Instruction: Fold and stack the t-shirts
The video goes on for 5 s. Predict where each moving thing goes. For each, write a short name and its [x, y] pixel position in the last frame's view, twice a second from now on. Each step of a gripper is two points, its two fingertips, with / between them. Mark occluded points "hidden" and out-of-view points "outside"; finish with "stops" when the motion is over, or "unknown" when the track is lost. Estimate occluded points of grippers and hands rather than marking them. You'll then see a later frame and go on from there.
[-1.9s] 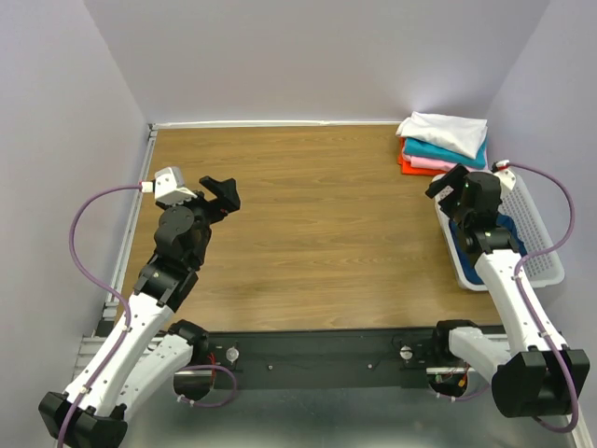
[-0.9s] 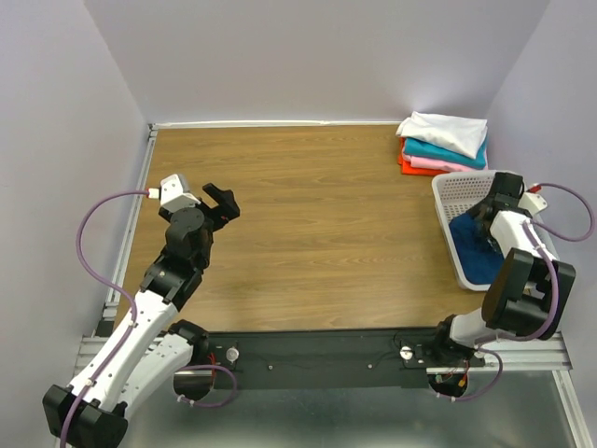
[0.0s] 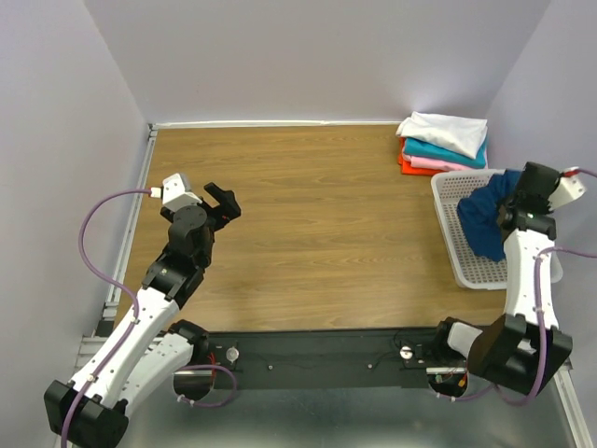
dark blue t-shirt with cartoon print: [491, 213] [471, 145] [350, 216] [338, 227] [337, 231] [337, 231] [337, 231] [336, 231] [333, 224] [324, 185] [306, 215]
robot's left gripper: [202, 205]/[230, 191] [203, 207]/[231, 193] [212, 221]/[238, 207] [236, 223]/[261, 212] [289, 199]/[313, 194] [295, 203]/[305, 201] [298, 206]/[298, 206] [296, 206]/[296, 206] [291, 203]/[291, 203] [254, 157]/[254, 157] [176, 172]/[176, 172]
robot's right gripper: [510, 208]/[510, 208] [478, 136]/[478, 136] [343, 192]/[365, 186] [362, 201]/[393, 205] [389, 204]/[417, 218] [391, 209]/[417, 224] [378, 202]/[403, 215] [382, 208]/[388, 211] [388, 202]/[388, 202] [433, 140]/[433, 140] [507, 125]/[507, 125]

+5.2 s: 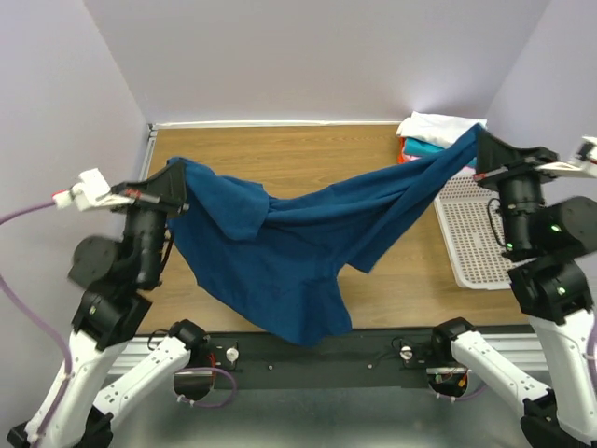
dark blue t-shirt with cartoon print: [297, 237] [272, 234] [266, 231] [266, 227] [268, 217] [279, 194] [279, 194] [279, 194] [279, 194] [276, 192] [273, 192]
robot's left gripper: [178, 159]/[178, 159] [204, 152]/[231, 140] [225, 198]/[251, 187] [233, 229]/[258, 219] [246, 193]/[270, 185] [254, 168]/[279, 161] [234, 240]/[259, 227] [232, 268]/[253, 254] [242, 255]/[242, 255] [216, 222]/[216, 222] [203, 225]/[203, 225]
robot's right gripper: [479, 131]/[479, 131] [396, 200]/[416, 209] [384, 193]/[413, 204] [366, 208]/[393, 216] [367, 207]/[393, 217] [372, 208]/[399, 219] [378, 210]/[405, 222] [378, 211]/[405, 223] [379, 211]/[405, 224] [383, 223]/[409, 237] [386, 225]/[410, 239]

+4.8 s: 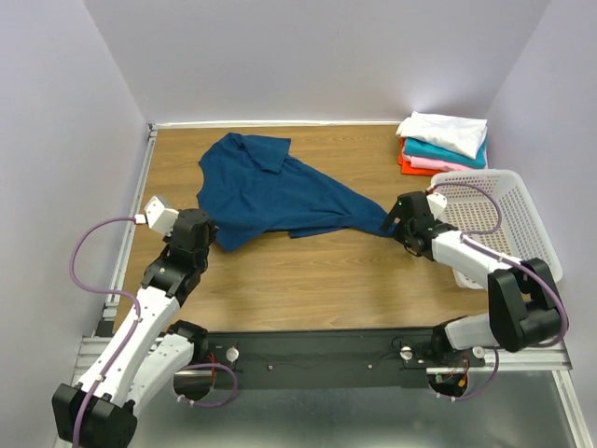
dark blue t-shirt with cartoon print: [273, 191] [273, 193] [273, 193] [270, 192] [266, 191] [271, 244] [294, 257] [294, 267] [294, 267] [294, 263] [296, 243]
robot's left gripper: [204, 221]/[204, 221] [202, 227]/[202, 227] [202, 227]/[202, 227] [190, 201]/[190, 201] [69, 150]/[69, 150] outside [194, 95]/[196, 94] [205, 157]/[233, 147] [216, 216]/[242, 207] [227, 204]/[249, 197] [232, 180]/[250, 174]
robot's right gripper: [387, 226]/[412, 241] [388, 228]/[405, 239] [395, 229]/[395, 230] [402, 201]/[402, 201] [470, 126]/[470, 126] [540, 133]/[540, 133] [415, 145]/[415, 145] [378, 176]/[407, 183] [365, 200]/[392, 205] [358, 199]/[385, 204] [361, 180]/[386, 185]

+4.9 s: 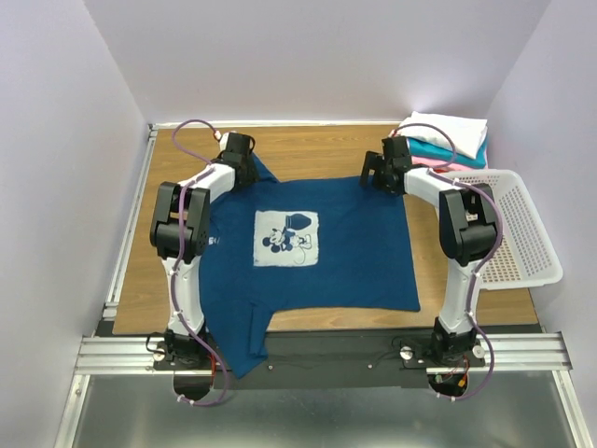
dark blue t-shirt with cartoon print: [297, 248] [293, 222] [291, 211] [291, 211] [290, 204] [289, 197] stops
robot's left gripper: [231, 185]/[250, 179] [230, 157]/[249, 150] [223, 157]/[246, 149] [225, 199]/[250, 189] [225, 200]/[249, 190] [221, 191]/[245, 181] [215, 238]/[238, 223] [219, 249]/[241, 235] [212, 246]/[235, 231] [216, 247]/[239, 232] [246, 282]/[268, 265]
robot's right gripper: [361, 183]/[387, 189] [352, 157]/[376, 162] [351, 151]/[375, 156] [360, 183]/[386, 189] [361, 202]/[386, 209] [358, 190]/[384, 195] [267, 256]/[291, 237] [253, 273]/[277, 255] [283, 272]/[310, 258] [290, 253]/[320, 245] [336, 242]/[364, 246]

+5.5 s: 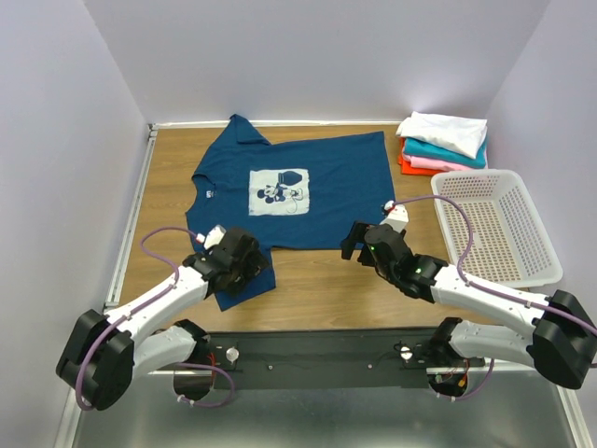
robot's left gripper: [246, 285]/[268, 265] [250, 302]/[274, 283] [248, 294]/[266, 273] [247, 278]/[247, 278] [246, 277]/[246, 277] [248, 277]/[248, 277] [248, 277]/[248, 277] [245, 275]/[245, 275] [243, 273]/[243, 273] [245, 263]/[245, 263] [242, 224]/[242, 224]
robot's right gripper: [343, 242]/[371, 247] [345, 243]/[374, 248] [348, 243]/[376, 248] [354, 240]/[383, 247] [373, 239]/[400, 252] [387, 242]/[410, 258] [390, 244]/[403, 254] [397, 248]/[397, 248] [394, 259]/[394, 259] [391, 254]/[391, 254] [391, 225]/[391, 225]

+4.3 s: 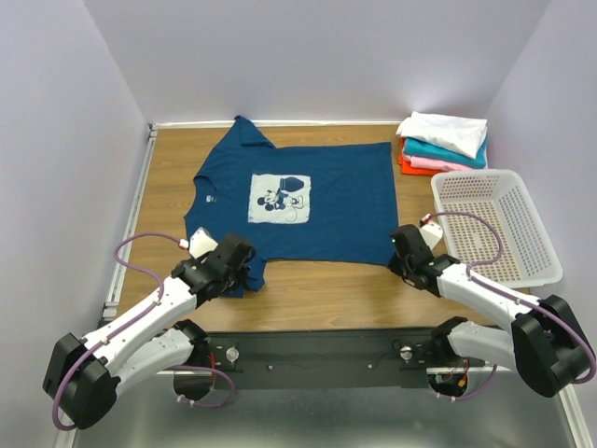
dark blue t-shirt with cartoon print: [288, 204] [291, 196] [293, 189] [294, 186] [294, 185] [294, 185] [294, 186] [295, 196] [298, 209] stops
robot's left gripper: [243, 273]/[243, 273] [247, 237]/[247, 237] [235, 207]/[235, 207] [235, 188]/[235, 188] [232, 180]/[244, 179] [217, 174]/[246, 169] [243, 208]/[269, 203] [244, 229]/[270, 222] [225, 235]/[251, 223] [219, 227]/[244, 215] [200, 198]/[224, 185]
robot's right gripper: [394, 262]/[394, 262] [390, 237]/[390, 237] [393, 210]/[393, 210] [393, 202]/[393, 202] [391, 199]/[391, 199] [363, 185]/[390, 192] [339, 210]/[364, 213] [348, 228]/[374, 232] [354, 241]/[381, 245] stops

